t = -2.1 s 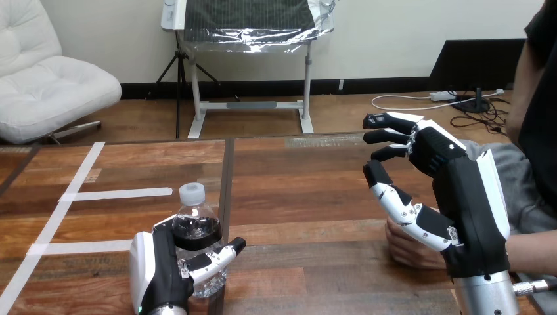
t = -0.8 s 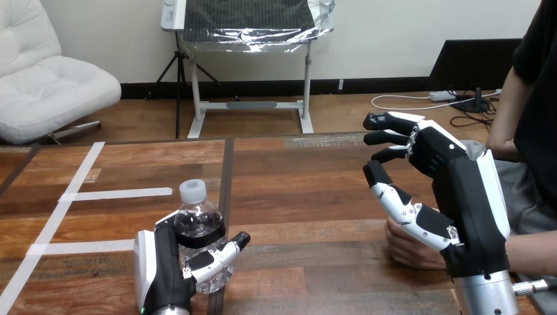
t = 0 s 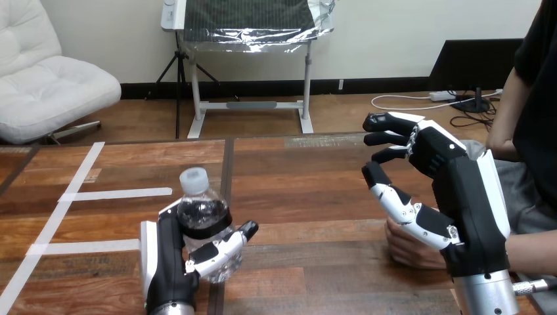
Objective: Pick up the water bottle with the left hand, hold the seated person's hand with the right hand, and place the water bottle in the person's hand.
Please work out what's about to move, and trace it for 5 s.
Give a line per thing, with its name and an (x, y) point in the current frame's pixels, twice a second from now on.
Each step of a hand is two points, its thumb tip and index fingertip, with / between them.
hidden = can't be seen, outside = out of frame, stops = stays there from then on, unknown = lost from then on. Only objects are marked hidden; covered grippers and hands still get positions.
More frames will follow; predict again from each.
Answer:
clear water bottle with black band: (208, 226) (221, 203) (228, 198) (233, 196) (233, 196) (231, 195) stops
left robot hand: (255, 225)/(225, 206) (274, 203)/(242, 182) (283, 200)/(251, 177) (289, 199)/(257, 175) (289, 199)/(256, 175) stops
right robot hand: (368, 165)/(365, 123) (366, 164)/(365, 119) (361, 184)/(359, 130) (360, 210)/(356, 143) (380, 234)/(371, 159) (406, 250)/(395, 173) (427, 257)/(414, 182) (444, 258)/(434, 185) (450, 266)/(440, 194) (458, 272)/(446, 200) (464, 279)/(451, 209)

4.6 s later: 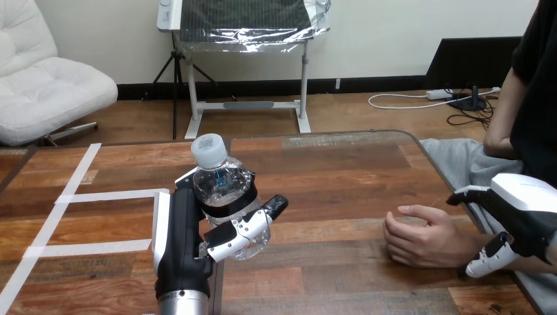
right robot hand: (460, 273)/(447, 201) (465, 280)/(452, 211) (470, 287)/(456, 221) (473, 287)/(457, 223) (475, 287)/(458, 226) (475, 289)/(459, 227) (477, 286)/(462, 229) (479, 282)/(464, 230) (478, 281)/(461, 229) (477, 278)/(460, 228) (475, 275)/(460, 228)

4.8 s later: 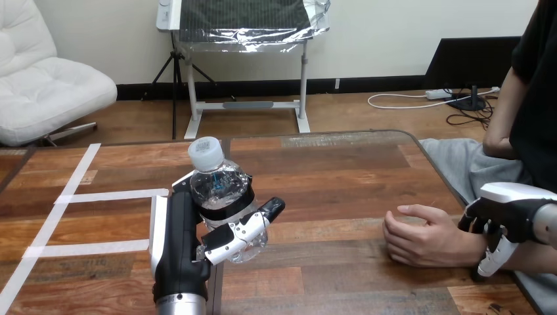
right robot hand: (476, 276)/(460, 228) (474, 274)/(460, 228) (472, 272)/(460, 228) (470, 271)/(460, 228) (469, 270)/(459, 227) (467, 270)/(458, 225) (466, 268)/(457, 223) (464, 267)/(456, 222) (460, 264)/(456, 223) (449, 260)/(449, 219) (442, 258)/(444, 214)
human hand: (398, 209)/(388, 211) (398, 208)/(388, 211) (398, 208)/(387, 211) (395, 207)/(386, 210) (393, 205)/(384, 208) (392, 203)/(383, 207) (391, 200)/(381, 203) (390, 198)/(380, 202) (388, 201)/(379, 205) stops

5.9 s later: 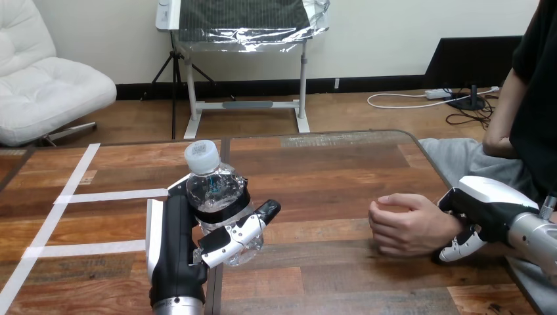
right robot hand: (435, 258)/(440, 211) (433, 258)/(439, 209) (433, 256)/(440, 207) (433, 254)/(441, 205) (435, 254)/(444, 204) (444, 255)/(452, 204) (449, 256)/(457, 206) stops
human hand: (379, 200)/(372, 203) (378, 198)/(373, 197) (381, 192)/(377, 191) (384, 187)/(379, 187) (385, 184)/(380, 183) (389, 182)/(384, 181) (393, 184)/(388, 183) (397, 184)/(392, 183) stops

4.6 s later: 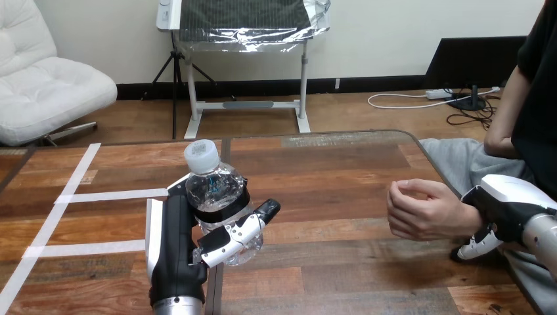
clear water bottle with black band: (220, 204) (220, 204) (220, 204) (223, 203) (230, 200) (241, 197) (255, 198) (270, 199) (287, 196) (301, 195) (310, 195)
left robot hand: (277, 204)/(245, 181) (277, 204)/(245, 181) (277, 204)/(245, 181) (280, 204)/(248, 181) (286, 203)/(254, 179) (297, 202)/(266, 177) (311, 205)/(281, 178) (325, 208)/(296, 180) (342, 209)/(313, 179) (356, 210)/(327, 179) (366, 212)/(337, 180)
right robot hand: (453, 256)/(460, 207) (453, 255)/(460, 207) (452, 255)/(460, 207) (451, 256)/(458, 207) (447, 254)/(456, 204) (443, 250)/(453, 200) (438, 248)/(449, 197) (432, 245)/(443, 193) (424, 240)/(434, 188) (416, 235)/(426, 183) (412, 233)/(420, 180)
human hand: (398, 184)/(393, 183) (396, 185)/(391, 185) (395, 186)/(390, 185) (394, 188)/(389, 186) (393, 186)/(387, 184) (389, 181)/(384, 180) (384, 177)/(369, 181) (374, 176)/(353, 191) (357, 180)/(343, 209) (342, 183)/(334, 226) (337, 185)/(327, 239)

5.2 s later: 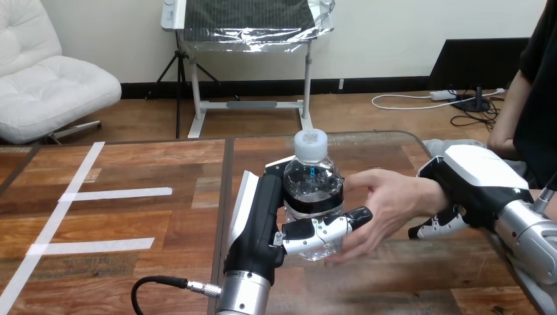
clear water bottle with black band: (313, 196) (320, 198) (328, 203) (336, 208) stops
left robot hand: (369, 213)/(341, 180) (376, 217)/(349, 184) (382, 224)/(356, 189) (389, 231)/(362, 195) (393, 232)/(366, 198) (397, 232)/(370, 198) (397, 231)/(371, 198) (395, 229)/(367, 196) stops
right robot hand: (411, 233)/(419, 179) (409, 234)/(416, 179) (406, 235)/(412, 180) (403, 235)/(408, 180) stops
human hand: (336, 185)/(325, 243) (339, 187)/(329, 248) (345, 190)/(334, 254) (351, 193)/(339, 260) (354, 197)/(339, 263) (357, 200)/(342, 265) (358, 201)/(341, 265) (356, 202)/(337, 264) stops

